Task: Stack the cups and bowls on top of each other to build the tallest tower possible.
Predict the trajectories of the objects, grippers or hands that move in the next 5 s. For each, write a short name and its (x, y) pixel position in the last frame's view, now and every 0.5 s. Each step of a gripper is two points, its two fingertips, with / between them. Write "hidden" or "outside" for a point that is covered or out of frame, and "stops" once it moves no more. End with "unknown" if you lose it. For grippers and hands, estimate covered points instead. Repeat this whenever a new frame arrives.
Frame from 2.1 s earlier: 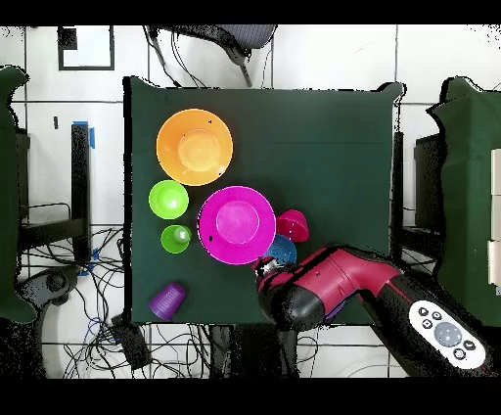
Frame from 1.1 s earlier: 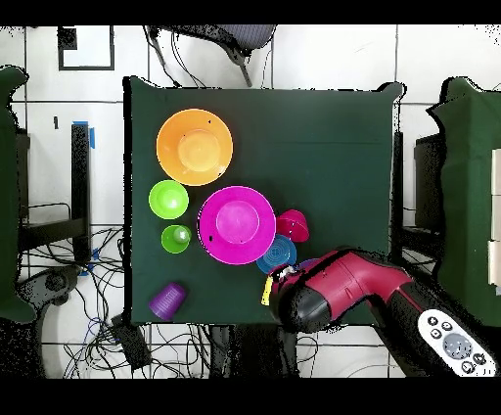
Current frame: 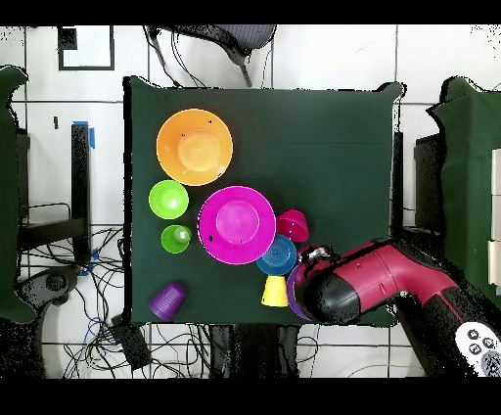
gripper: (319, 269)/(313, 254) (319, 268)/(313, 253) (319, 265)/(313, 250) (323, 268)/(317, 254) (325, 274)/(318, 261) (324, 277)/(318, 264) (320, 274)/(315, 261) (311, 264)/(306, 251) (304, 255)/(299, 242) (305, 256)/(299, 243) (311, 263)/(305, 250)

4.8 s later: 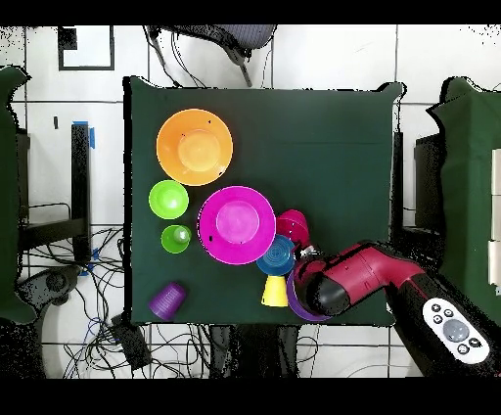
purple bowl: (317, 290) (317, 290) (317, 291) (318, 294) (319, 297) (319, 298) (319, 298) (319, 301) (319, 302) (322, 294) (329, 283)
gripper: (308, 260)/(302, 248) (314, 267)/(308, 254) (320, 274)/(314, 262) (320, 279)/(316, 265) (320, 282)/(317, 268) (314, 283)/(310, 270) (313, 284)/(309, 270) (310, 276)/(310, 276) (310, 276)/(310, 276) (316, 274)/(316, 274) (336, 260)/(336, 260)

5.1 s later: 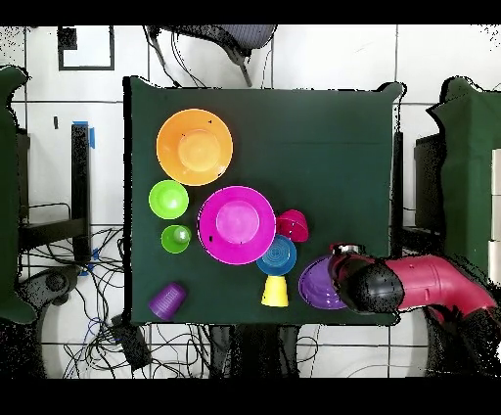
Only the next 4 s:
purple bowl: (330, 281) (332, 272) (323, 259) (312, 250) (302, 238) (290, 218) (277, 217) (266, 227) (258, 235)
gripper: (337, 259)/(337, 259) (342, 249)/(342, 249) (335, 235)/(335, 235) (325, 225)/(325, 225) (316, 214)/(316, 214) (306, 190)/(306, 190) (292, 197)/(292, 197) (283, 206)/(283, 206) (272, 213)/(272, 213)

